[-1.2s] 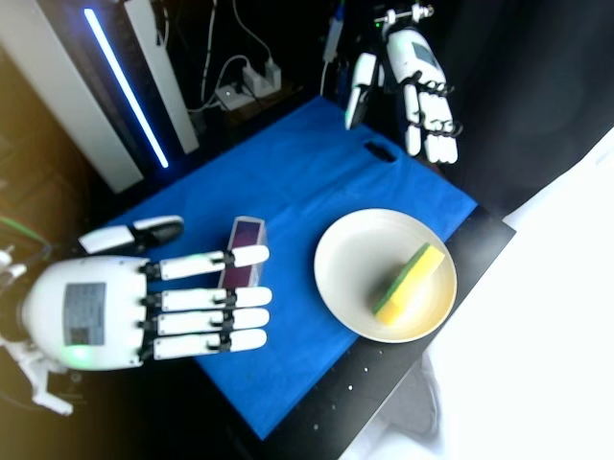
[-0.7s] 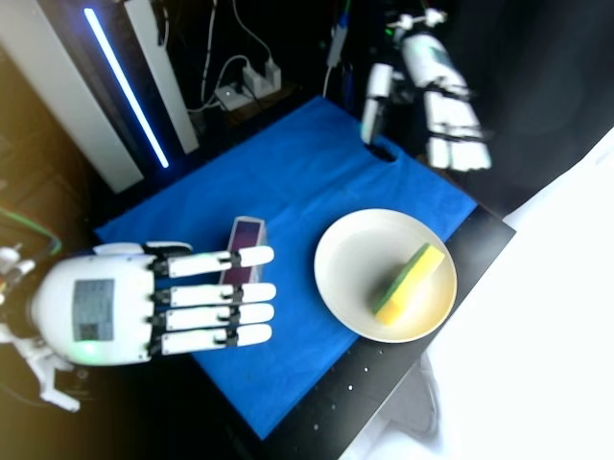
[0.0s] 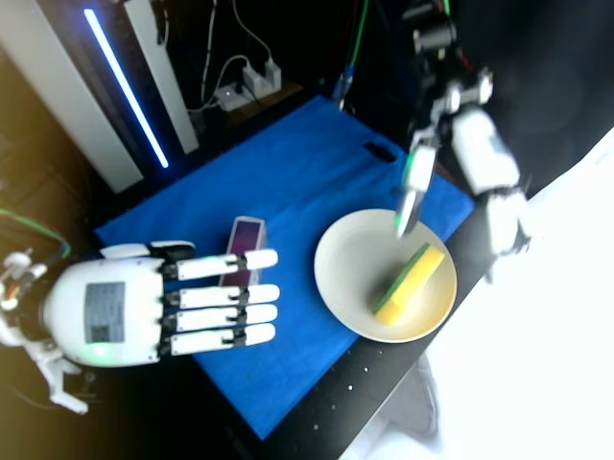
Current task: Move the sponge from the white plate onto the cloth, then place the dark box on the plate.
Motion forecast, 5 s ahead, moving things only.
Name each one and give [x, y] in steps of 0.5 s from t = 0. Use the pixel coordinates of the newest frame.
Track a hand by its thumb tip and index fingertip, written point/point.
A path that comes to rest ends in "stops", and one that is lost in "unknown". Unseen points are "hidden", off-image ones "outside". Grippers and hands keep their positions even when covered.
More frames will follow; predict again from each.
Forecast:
yellow and green sponge: [410, 284] [410, 284] [404, 272] [388, 232] [342, 159] [298, 138] [295, 143] [293, 148] stops
white plate: [386, 275] [386, 275] [369, 271] stops
dark purple box: [242, 261] [242, 261] [242, 261] [242, 261] [242, 261] [242, 261] [242, 261] [242, 261] [243, 259] [277, 251] [334, 239]
left robot hand: [193, 248]/[276, 257] [205, 240]/[290, 238] [206, 240]/[290, 242] [207, 237]/[290, 240] [208, 234]/[290, 235] [205, 235]/[288, 241] [198, 244]/[285, 256] [192, 253]/[281, 271] [208, 267]/[275, 281] [250, 262]/[308, 274] [310, 245]/[367, 257]
right robot hand: [399, 236]/[491, 272] [389, 254]/[463, 297] [401, 247]/[428, 276] [395, 206]/[408, 233] [357, 130]/[366, 161] [312, 116]/[320, 145] [300, 113]/[325, 150] [287, 110]/[330, 155] [283, 110]/[327, 155] [279, 107]/[326, 151] [276, 104]/[325, 144]

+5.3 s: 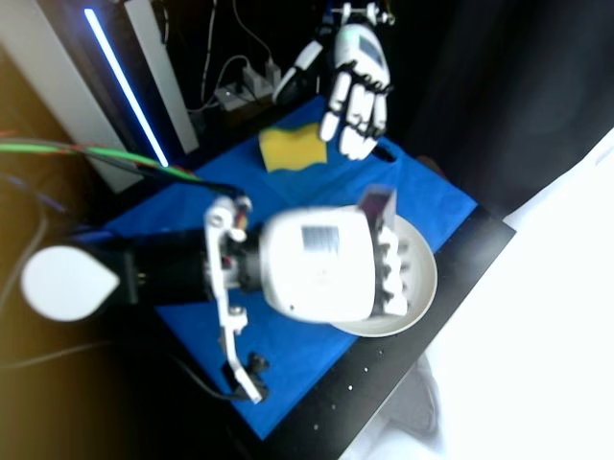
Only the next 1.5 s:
dark purple box: [367, 232] [364, 246] [366, 250] [366, 250]
left robot hand: [345, 235]/[403, 246] [329, 222]/[431, 232] [261, 190]/[376, 195] [131, 122]/[201, 106]
right robot hand: [274, 102]/[324, 140] [270, 83]/[332, 110] [287, 62]/[373, 69] [304, 37]/[408, 29]

